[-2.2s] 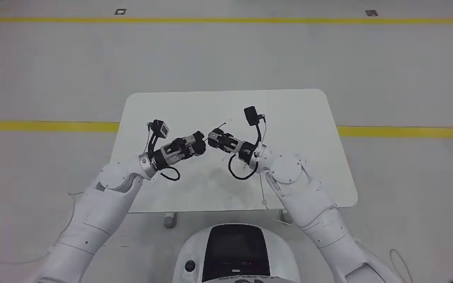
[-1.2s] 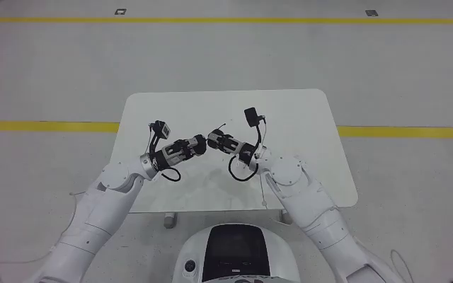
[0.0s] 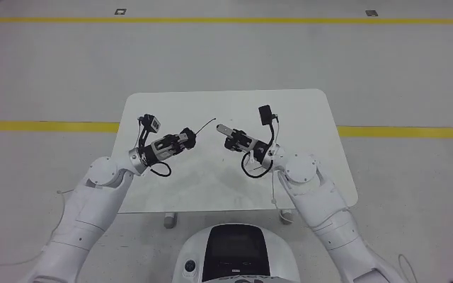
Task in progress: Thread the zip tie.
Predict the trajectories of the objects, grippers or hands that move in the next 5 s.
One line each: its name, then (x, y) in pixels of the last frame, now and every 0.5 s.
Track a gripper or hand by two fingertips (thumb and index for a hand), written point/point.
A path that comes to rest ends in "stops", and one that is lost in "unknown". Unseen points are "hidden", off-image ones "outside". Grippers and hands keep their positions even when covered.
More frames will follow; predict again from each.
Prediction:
black zip tie: (202, 129) (194, 140) (195, 153) (197, 155) (197, 155) (197, 155) (198, 155) (199, 154) (200, 154) (199, 152) (198, 150)
hand on the left: (194, 134)/(195, 136) (184, 144)/(186, 145) (185, 155)/(187, 157) (185, 158)/(188, 160) (185, 158)/(188, 160) (185, 158)/(188, 160) (185, 157)/(188, 160) (185, 156)/(188, 161) (184, 155)/(188, 161) (181, 149)/(190, 162) (178, 144)/(191, 162)
hand on the right: (217, 127)/(226, 144) (223, 124)/(226, 148) (223, 122)/(221, 149) (224, 123)/(219, 152) (218, 135)/(216, 149) (215, 142)/(215, 150) (215, 145)/(215, 150) stops
robot's left gripper: (195, 134)/(195, 134) (188, 142)/(188, 142) (188, 155)/(188, 155) (188, 158)/(188, 158) (188, 158)/(188, 158) (188, 158)/(188, 158) (188, 158)/(188, 158) (188, 158)/(188, 158) (188, 160)/(188, 157) (185, 166)/(180, 150) (193, 166)/(177, 144)
robot's right gripper: (218, 126)/(227, 139) (225, 122)/(226, 146) (224, 122)/(222, 153) (225, 120)/(219, 154) (218, 133)/(215, 148) (215, 139)/(213, 150) (213, 146)/(213, 150) (212, 149)/(212, 149) (213, 147)/(213, 147) (217, 142)/(217, 142) (212, 145)/(211, 145)

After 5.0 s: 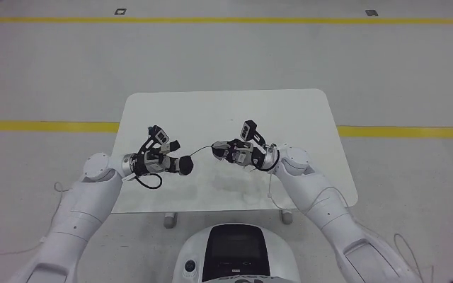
black zip tie: (198, 150) (194, 152) (190, 154) (190, 156) (190, 158) (188, 159) (186, 159) (185, 158) (183, 156) (178, 149) (172, 145)
hand on the left: (178, 144)/(191, 162) (181, 144)/(194, 162) (183, 144)/(196, 162) (190, 149)/(198, 161) (194, 151)/(199, 160) (196, 153)/(199, 160) (196, 154)/(199, 158) (195, 155)/(198, 157) (193, 153)/(195, 155) (189, 146)/(191, 148) (182, 141)/(184, 144)
hand on the right: (212, 146)/(213, 149) (207, 148)/(209, 151) (203, 150)/(205, 152) (204, 153)/(205, 156) (204, 155)/(205, 158) (204, 156)/(205, 159) (202, 157)/(204, 160) (205, 152)/(205, 159) (217, 137)/(212, 160) stops
robot's left gripper: (193, 166)/(177, 144) (197, 167)/(181, 145) (199, 166)/(182, 144) (199, 163)/(190, 149) (200, 162)/(195, 152) (200, 158)/(198, 153) (199, 157)/(198, 154) (198, 156)/(198, 156) (195, 154)/(195, 154) (189, 146)/(189, 146) (188, 147)/(188, 147)
robot's right gripper: (212, 145)/(211, 145) (204, 148)/(204, 149) (202, 148)/(202, 149) (203, 153)/(203, 153) (204, 155)/(204, 155) (204, 155)/(204, 156) (202, 156)/(202, 157) (202, 154)/(202, 154) (220, 133)/(212, 161) stops

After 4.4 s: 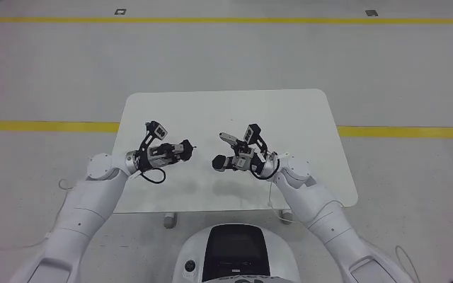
black zip tie: (180, 150) (173, 146) (166, 142) stops
hand on the left: (190, 146)/(193, 149) (183, 142)/(185, 144) (176, 138)/(178, 140) (173, 137)/(176, 139) stops
hand on the right: (220, 134)/(214, 163) (220, 134)/(214, 162) (220, 134)/(214, 162) (221, 134)/(222, 162) (221, 136)/(232, 160) (219, 144)/(240, 157) (220, 148)/(244, 156) (223, 152)/(248, 159) (227, 155)/(252, 162) (230, 159)/(256, 164) (234, 163)/(260, 166)
robot's left gripper: (192, 147)/(192, 147) (187, 147)/(187, 147) (179, 140)/(179, 140) (175, 137)/(175, 137) stops
robot's right gripper: (222, 132)/(213, 162) (222, 132)/(213, 162) (222, 132)/(213, 162) (224, 127)/(222, 155) (223, 132)/(233, 157) (216, 142)/(242, 154) (217, 146)/(246, 155) (224, 150)/(254, 157) (224, 159)/(256, 165) (228, 159)/(260, 166) (231, 161)/(264, 169)

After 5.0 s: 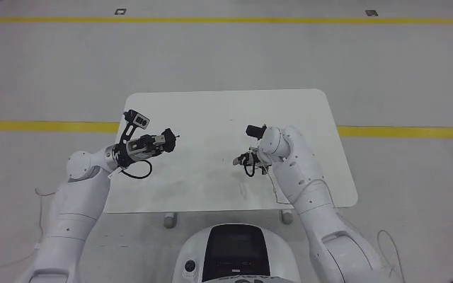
hand on the right: (234, 163)/(260, 166) (235, 162)/(261, 165) (237, 161)/(261, 164) (238, 161)/(262, 164) (237, 161)/(262, 166) (242, 158)/(264, 164) (244, 158)/(264, 165) (250, 157)/(265, 168) stops
robot's right gripper: (231, 161)/(264, 169) (230, 160)/(264, 168) (233, 161)/(266, 170) (238, 158)/(272, 167) (235, 159)/(267, 171) (241, 155)/(273, 166) (242, 157)/(270, 167) (250, 161)/(266, 168) (250, 162)/(265, 168) (250, 162)/(265, 168) (255, 164)/(262, 167)

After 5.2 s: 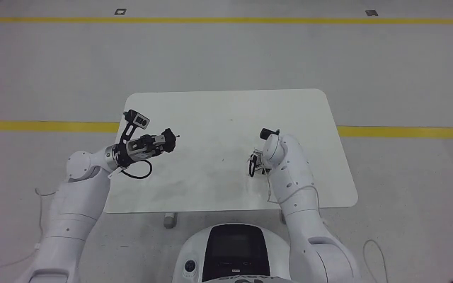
hand on the right: (249, 159)/(262, 169) (251, 161)/(261, 171) (253, 162)/(260, 170) (254, 162)/(261, 169) (255, 163)/(262, 171) (254, 163)/(262, 171) (256, 164)/(261, 170) (258, 166)/(260, 170) (257, 164)/(260, 168) stops

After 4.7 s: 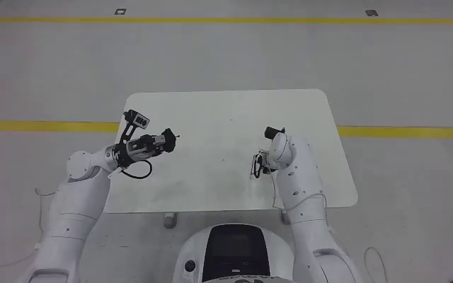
black zip tie: (163, 139) (163, 139) (163, 139) (164, 139) (166, 139) (177, 143) (189, 146) (193, 146) (197, 148) stops
black zip tie: (255, 163) (254, 163) (253, 162) (247, 149) (239, 132) (234, 128) (224, 126) (222, 128) (217, 130) stops
hand on the left: (173, 136)/(176, 138) (173, 136)/(176, 138) (173, 136)/(176, 138) (173, 136)/(176, 138) (174, 136)/(177, 138) (187, 139)/(189, 141) (199, 142)/(201, 144) (202, 142)/(205, 144) stops
hand on the right: (257, 162)/(259, 165) (255, 160)/(257, 163) (253, 158)/(255, 160) (247, 147)/(249, 147) (239, 133)/(241, 131) (234, 129)/(237, 127) (224, 127)/(227, 124) (222, 127)/(225, 125) (218, 128)/(221, 127) stops
robot's left gripper: (175, 137)/(175, 137) (175, 137)/(175, 137) (175, 137)/(175, 137) (175, 137)/(175, 137) (177, 137)/(177, 137) (194, 142)/(194, 142) (201, 143)/(201, 143) (205, 143)/(205, 142) stops
robot's right gripper: (262, 166)/(263, 167) (258, 162)/(258, 162) (252, 161)/(252, 161) (247, 141)/(247, 141) (238, 132)/(239, 132) (232, 124)/(232, 123) (224, 124)/(224, 123) (221, 126)/(222, 126) (217, 127)/(217, 127) (217, 127)/(218, 127) (214, 128)/(214, 128)

